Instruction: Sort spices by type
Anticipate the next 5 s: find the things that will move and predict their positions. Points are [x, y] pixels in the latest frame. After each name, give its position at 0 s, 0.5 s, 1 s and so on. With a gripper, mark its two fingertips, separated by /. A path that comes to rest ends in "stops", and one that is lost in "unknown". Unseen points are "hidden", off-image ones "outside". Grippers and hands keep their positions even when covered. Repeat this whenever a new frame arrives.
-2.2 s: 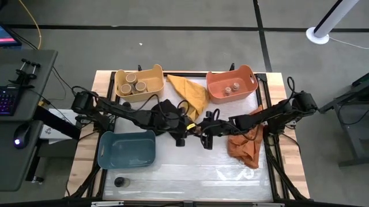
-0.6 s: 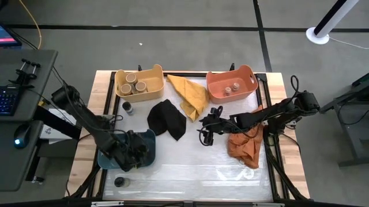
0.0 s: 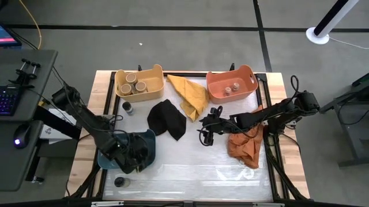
robot's left gripper: [148, 147]/[151, 156] [136, 110]/[144, 119] [122, 99]/[132, 103] [129, 97]/[129, 97] [127, 101]/[127, 101] [127, 103]/[127, 103] [139, 106]/[139, 106] [141, 110]/[141, 110] [137, 112]/[139, 115] [145, 98]/[146, 104] [135, 109]/[136, 118]
robot's right gripper: [197, 130]/[199, 122] [197, 130]/[199, 122] [196, 130]/[199, 122] [196, 130]/[199, 122] [196, 130]/[199, 122] [196, 128]/[199, 120] [196, 128]/[199, 120] [196, 128]/[199, 120] [196, 128]/[199, 120] [194, 107]/[198, 100] [184, 101]/[185, 95]

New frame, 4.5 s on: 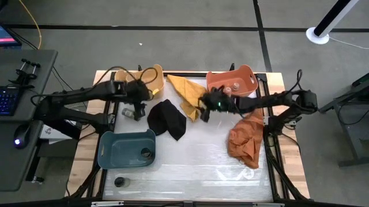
black-capped spice jar with blue-green label: [130, 113] hidden hidden hidden hidden hidden [155, 105] [156, 104] hidden hidden hidden
robot's left gripper: [145, 98]/[146, 104] [135, 109]/[136, 118] [131, 113]/[129, 123] [136, 112]/[133, 121] [137, 114]/[136, 120] [145, 99]/[146, 103] [138, 105]/[138, 106] [149, 97]/[153, 101] [155, 102]/[155, 102] [154, 103]/[156, 104] [152, 102]/[153, 102]
robot's right gripper: [194, 107]/[198, 100] [184, 101]/[185, 95] [183, 103]/[186, 97] stops

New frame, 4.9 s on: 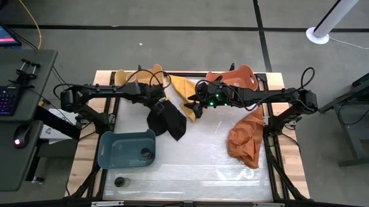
black cloth: [168, 119] [168, 119] [168, 119] [169, 120] [172, 124] stops
robot's left gripper: [153, 102]/[153, 102] [150, 101]/[154, 106] [149, 101]/[156, 108] [150, 105]/[157, 111] [153, 112]/[161, 117] [157, 107]/[166, 112] [152, 108]/[162, 109] [153, 111]/[162, 110] [153, 114]/[161, 114] [150, 110]/[156, 111] [149, 110]/[152, 115]

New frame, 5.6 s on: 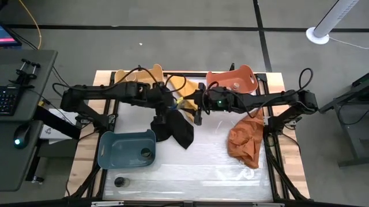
black-capped spice jar with blue-green label: [176, 104] [172, 101] [175, 103] [177, 103] [179, 102] [179, 97] [178, 95] [177, 93] [177, 99] [177, 105] [178, 105]
robot's left gripper: [169, 100]/[169, 107] [165, 96]/[166, 103] [167, 98]/[167, 106] [172, 98]/[172, 105] [171, 96]/[171, 107] [155, 96]/[158, 107] [163, 93]/[166, 99] [167, 99]/[168, 108] [169, 95]/[171, 107] [180, 100]/[181, 113] [181, 100]/[182, 112]
robot's right gripper: [181, 109]/[182, 99] [178, 108]/[181, 97] [175, 106]/[178, 95] [175, 112]/[176, 100] [176, 108]/[176, 101] [182, 99]/[183, 92] [179, 99]/[179, 92] [179, 95]/[179, 88] [178, 103]/[178, 96] [179, 109]/[178, 102] [179, 110]/[178, 103]

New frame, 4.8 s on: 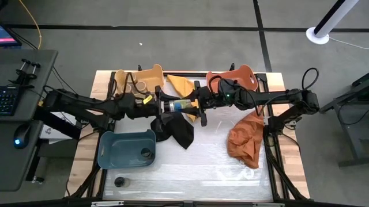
black-capped spice jar with blue-green label: [178, 105] [178, 106] [159, 115] [140, 127] hidden hidden [136, 153] stops
robot's left gripper: [181, 99]/[182, 112] [181, 102]/[181, 109] [164, 97]/[165, 104] [132, 138]/[133, 143] [137, 149]/[138, 155] [139, 149]/[140, 159] [137, 145]/[138, 156] [122, 167]/[123, 170] [117, 189]/[117, 190] [118, 182]/[118, 182] [120, 182]/[120, 182]
robot's right gripper: [179, 110]/[178, 103] [180, 110]/[179, 100] [188, 95]/[188, 85] [189, 91]/[191, 82] [190, 92]/[192, 83] [190, 93]/[192, 84] [190, 92]/[192, 84] [190, 93]/[192, 84] [192, 95]/[194, 86] stops

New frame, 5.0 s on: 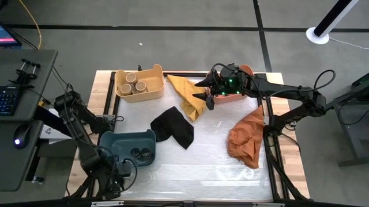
robot's left gripper: [120, 182]/[120, 182] [124, 181]/[124, 181] [130, 180]/[130, 180] [108, 188]/[108, 188] [114, 187]/[114, 187] [126, 180]/[126, 180] [138, 177]/[138, 177] [147, 171]/[147, 171] [156, 171]/[156, 171] [157, 172]/[157, 172] [166, 170]/[166, 170]

